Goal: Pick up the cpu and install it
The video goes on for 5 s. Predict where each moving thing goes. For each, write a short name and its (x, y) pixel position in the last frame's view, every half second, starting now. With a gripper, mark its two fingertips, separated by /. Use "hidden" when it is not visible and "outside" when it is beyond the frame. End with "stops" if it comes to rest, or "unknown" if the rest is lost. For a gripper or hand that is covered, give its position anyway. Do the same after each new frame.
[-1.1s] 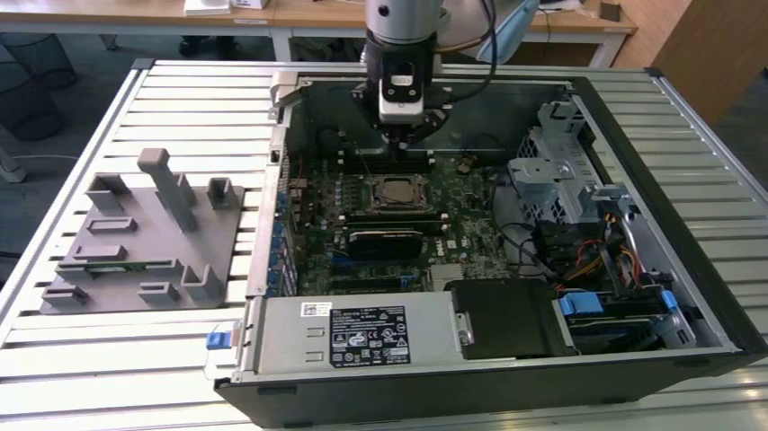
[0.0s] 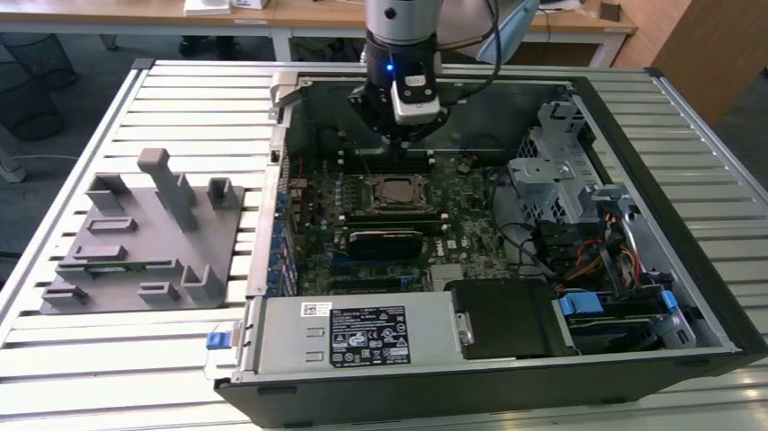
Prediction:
gripper: (396, 163)/(395, 163) (396, 163)/(395, 163) (396, 163)/(395, 163) (396, 164)/(395, 164) (392, 163)/(392, 163) (387, 164)/(386, 164) (375, 164)/(374, 164) (371, 164)/(370, 164) (364, 165)/(364, 165) (357, 166)/(356, 166) (351, 166)/(350, 166)

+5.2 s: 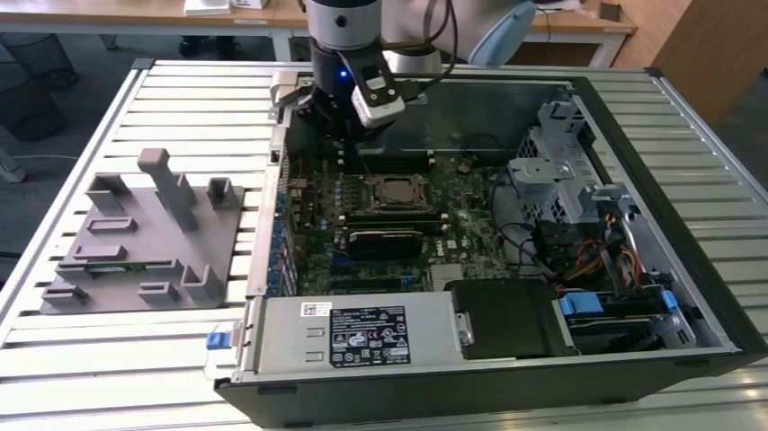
metal CPU socket lever: (364, 163) (364, 163) (364, 163) (364, 163) (365, 162) (367, 160) (377, 162) (385, 164) stops
gripper: (349, 165)/(349, 165) (348, 162)/(347, 162) (348, 160)/(347, 160) (348, 159)/(347, 159) (350, 157)/(349, 157) (356, 157)/(356, 156) (367, 156)/(366, 156) (372, 157)/(372, 157) stops

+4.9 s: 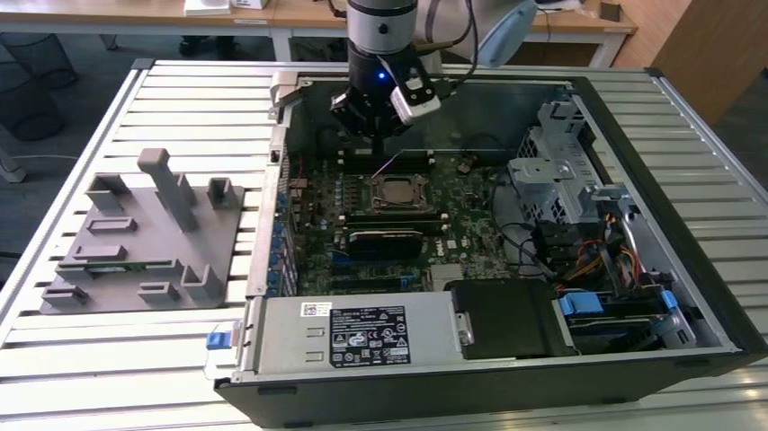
gripper: (376, 159)/(375, 159) (379, 158)/(379, 158) (384, 159)/(384, 159) (388, 161)/(388, 161) (391, 161)/(391, 161) (393, 163)/(393, 163) (396, 164)/(396, 164) (397, 167)/(397, 167) (398, 169)/(397, 169) (401, 171)/(400, 171) (404, 172)/(404, 172)

